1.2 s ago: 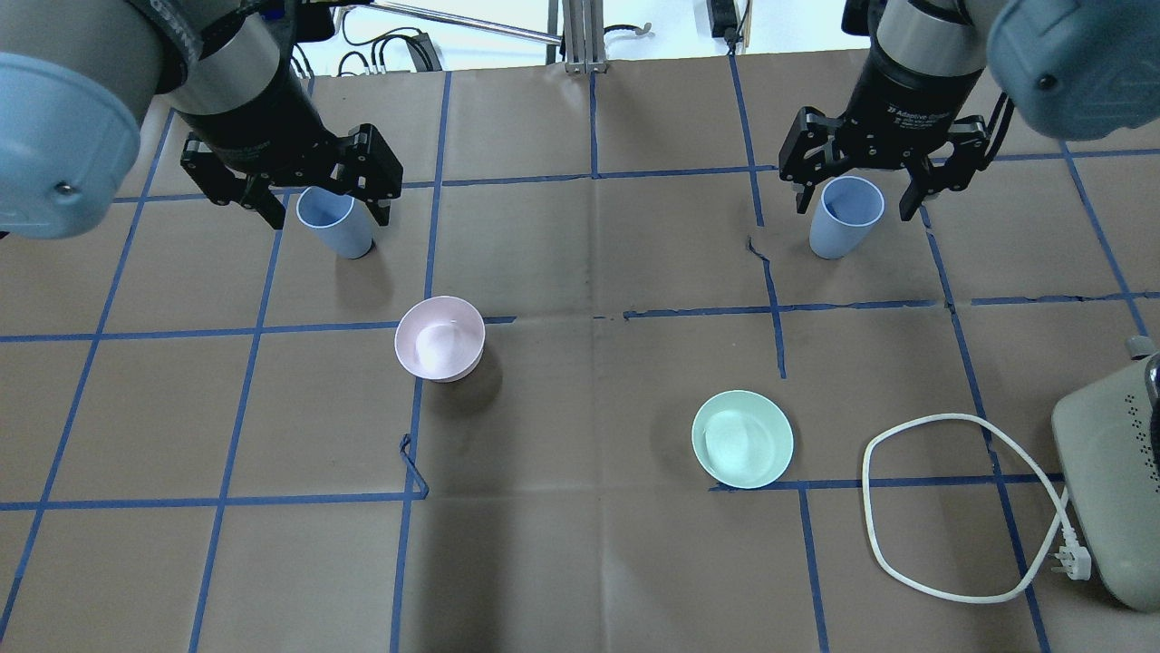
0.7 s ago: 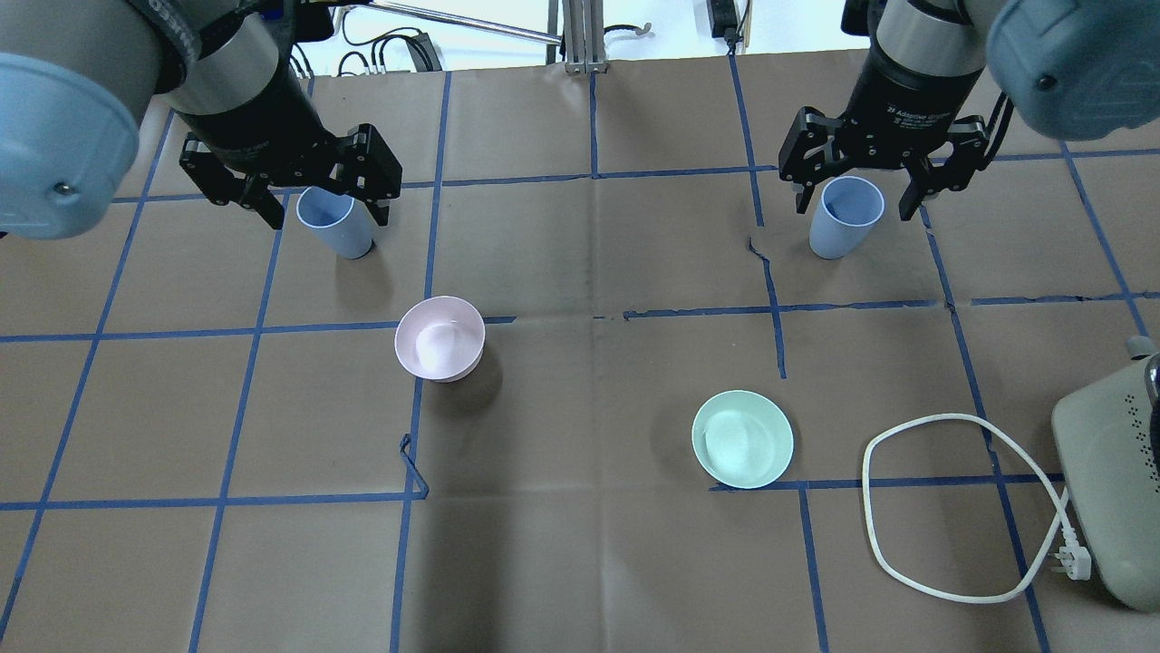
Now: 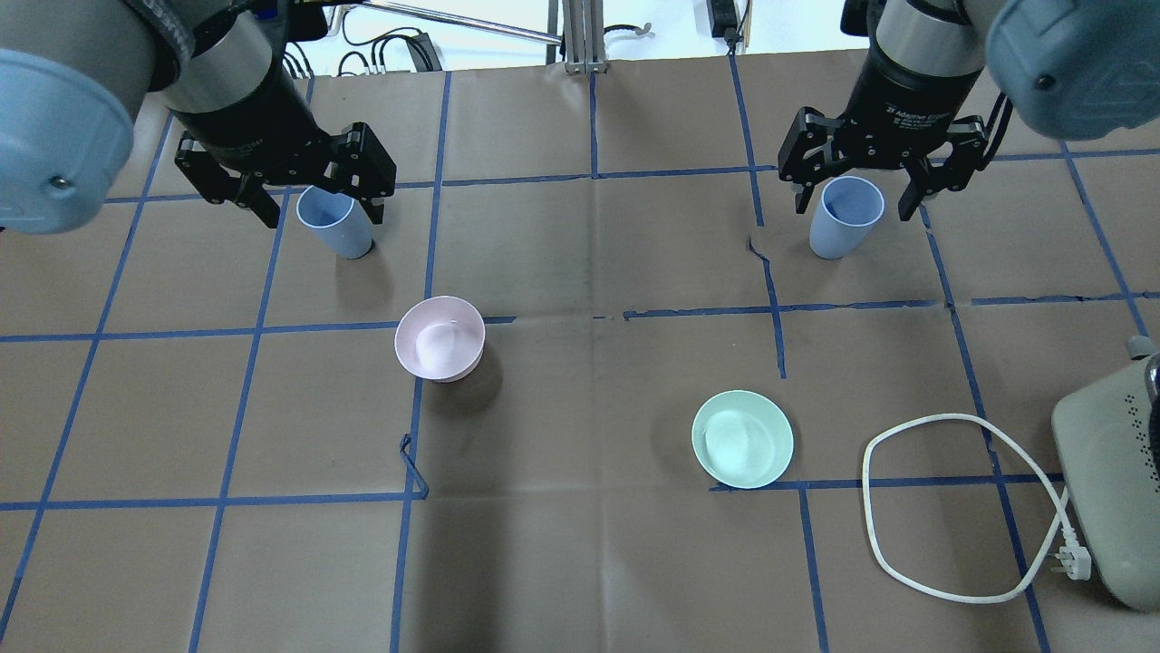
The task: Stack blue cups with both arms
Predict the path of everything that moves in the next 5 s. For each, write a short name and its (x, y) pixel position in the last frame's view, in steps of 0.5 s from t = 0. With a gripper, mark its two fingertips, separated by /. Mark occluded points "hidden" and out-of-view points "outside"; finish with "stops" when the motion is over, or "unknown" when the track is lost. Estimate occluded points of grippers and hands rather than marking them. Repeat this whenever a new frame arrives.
blue cup: (335, 219) (335, 219) (335, 219) (335, 219) (335, 219) (339, 222) (368, 212) (477, 200) (567, 204) (602, 216) (602, 216)
blue cup: (845, 216) (845, 216) (845, 216) (845, 216) (845, 216) (845, 216) (845, 216) (849, 219) (869, 196) (891, 155) (857, 145)
robot's left gripper: (274, 217)/(365, 210) (286, 190)/(365, 184) (304, 186)/(373, 183) (322, 195)/(386, 192) (328, 213)/(387, 211) (355, 216)/(366, 215) (380, 200)/(383, 200) (506, 179)/(509, 178) (598, 195)/(601, 195) (592, 212)/(625, 209) (524, 194)/(592, 189)
robot's right gripper: (803, 207)/(897, 214) (815, 181)/(907, 187) (875, 119)/(958, 119) (870, 117)/(943, 114) (870, 171)/(938, 170) (862, 199)/(928, 199) (862, 224)/(907, 225) (880, 225)/(884, 225) (891, 199)/(895, 199) (933, 157)/(938, 157) (945, 156)/(951, 156)

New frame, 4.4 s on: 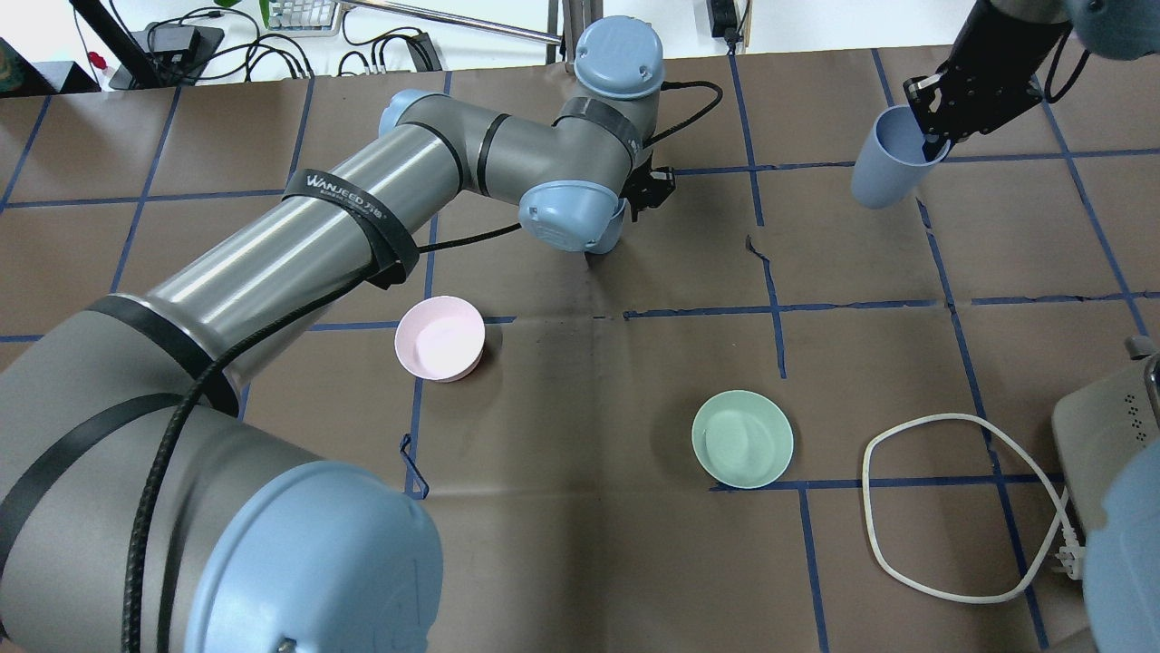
blue cup: (895, 156) (862, 147) (828, 137) (737, 135) (604, 141) (591, 160) (591, 168) (596, 182) (601, 189) stops
robot's left gripper: (597, 211)/(623, 208) (538, 197)/(604, 192) (405, 185)/(485, 184) (307, 208)/(397, 213) (299, 216)/(391, 217) stops
robot's right gripper: (927, 159)/(932, 159) (949, 156)/(955, 156) (903, 148)/(908, 149) (766, 126)/(772, 126) (638, 148)/(643, 149) (623, 163)/(628, 164) (624, 176)/(628, 177) (617, 177)/(638, 181) (630, 121)/(699, 135) (719, 140)/(804, 145) (803, 188)/(897, 192)

